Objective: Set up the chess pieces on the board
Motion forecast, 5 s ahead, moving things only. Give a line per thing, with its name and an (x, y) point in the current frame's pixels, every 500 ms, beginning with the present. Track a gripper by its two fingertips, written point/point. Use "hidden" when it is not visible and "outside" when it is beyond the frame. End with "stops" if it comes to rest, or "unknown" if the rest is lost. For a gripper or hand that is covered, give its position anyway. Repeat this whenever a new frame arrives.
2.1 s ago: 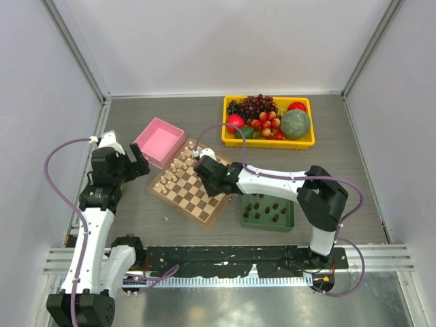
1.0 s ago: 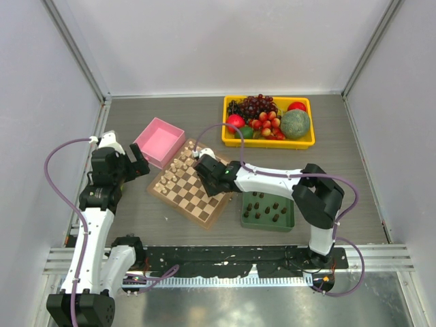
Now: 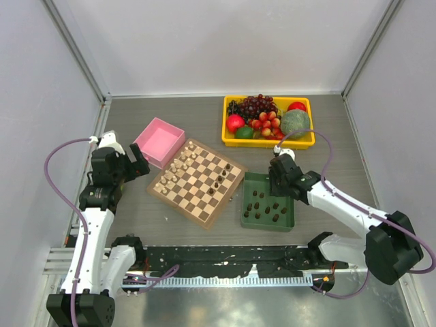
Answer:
robot's right gripper: (271, 190)/(278, 190) (275, 191)/(282, 190) (279, 192)/(285, 192) (280, 192)/(283, 192) (279, 190)/(282, 190) (242, 174)/(244, 173) (206, 195)/(208, 193) stops

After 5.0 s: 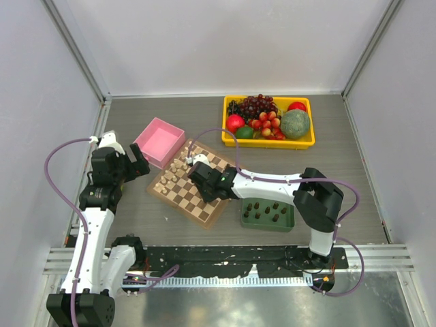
robot's right gripper: (204, 197)/(207, 195) (205, 197)/(208, 195) (202, 195)/(208, 191) (249, 181)/(257, 180) (258, 193)/(264, 192) (259, 192)/(265, 192) (260, 193)/(264, 192) (260, 193)/(264, 192) (261, 194)/(264, 193) (256, 174)/(258, 173) (216, 185)/(219, 184)

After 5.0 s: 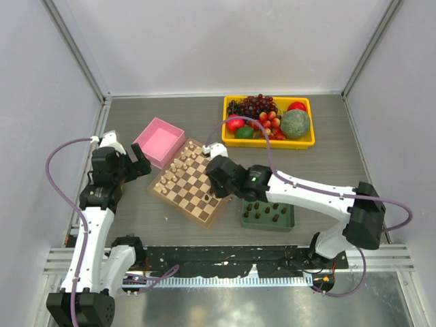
robot's right gripper: (214, 187)/(217, 186) (197, 202)/(200, 200) (198, 203)/(200, 201) (199, 202)/(201, 201) (200, 203)/(203, 201) (198, 204)/(203, 201) (232, 184)/(239, 181) (253, 192)/(260, 191) (253, 192)/(259, 191) (254, 190)/(257, 190) (239, 179)/(242, 178)

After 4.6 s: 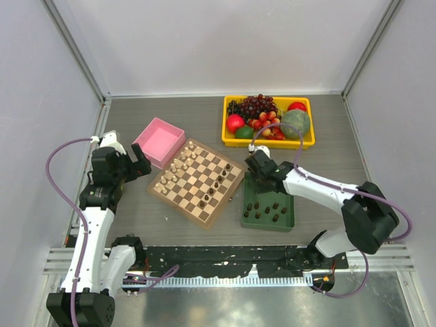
robot's left gripper: (125, 169)/(149, 161) (125, 169)/(149, 161) (125, 169)/(148, 161) (125, 169)/(148, 161) (125, 169)/(148, 161) (125, 169)/(148, 161) (125, 169)/(148, 161) (125, 169)/(149, 161) (125, 169)/(149, 161) (125, 171)/(148, 163) (117, 175)/(142, 167)
robot's right gripper: (256, 189)/(258, 188) (224, 185)/(227, 184) (194, 206)/(196, 204) (192, 208)/(195, 207) (193, 210)/(195, 208) (193, 210)/(195, 208) (193, 210)/(196, 208) (191, 211)/(196, 207) (212, 183)/(220, 179) (248, 181)/(265, 179) (274, 189)/(287, 189)

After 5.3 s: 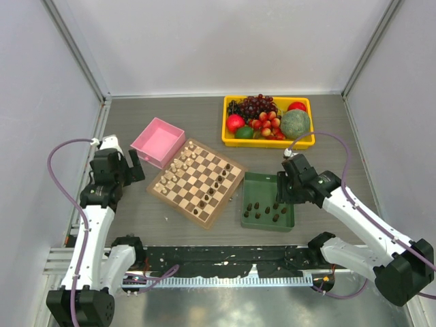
robot's left gripper: (113, 177)/(138, 170) (110, 177)/(136, 171) (111, 177)/(137, 171) (125, 174)/(150, 171) stops
robot's right gripper: (278, 200)/(287, 200) (280, 205)/(289, 205) (277, 196)/(289, 197) (263, 165)/(285, 157) (261, 166)/(277, 148) (258, 170)/(268, 152) (253, 177)/(261, 162) (252, 178)/(259, 166) (253, 179)/(260, 170) (260, 184)/(265, 178) (271, 183)/(275, 179)

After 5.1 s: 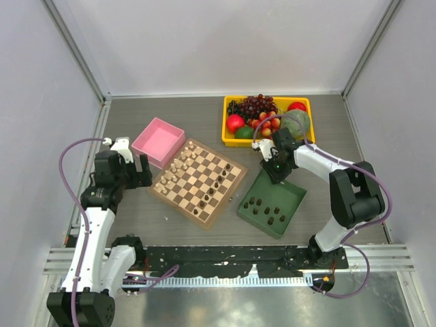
green tray: (272, 202) (277, 196) (284, 192) (282, 190) stops
robot's right gripper: (274, 182)/(277, 179) (286, 178)/(289, 177) (298, 177)/(301, 176) (300, 178)/(303, 178) (298, 177)/(307, 178) (298, 151)/(310, 153) (253, 158)/(263, 156) (254, 165)/(261, 163) (257, 169)/(263, 168) stops

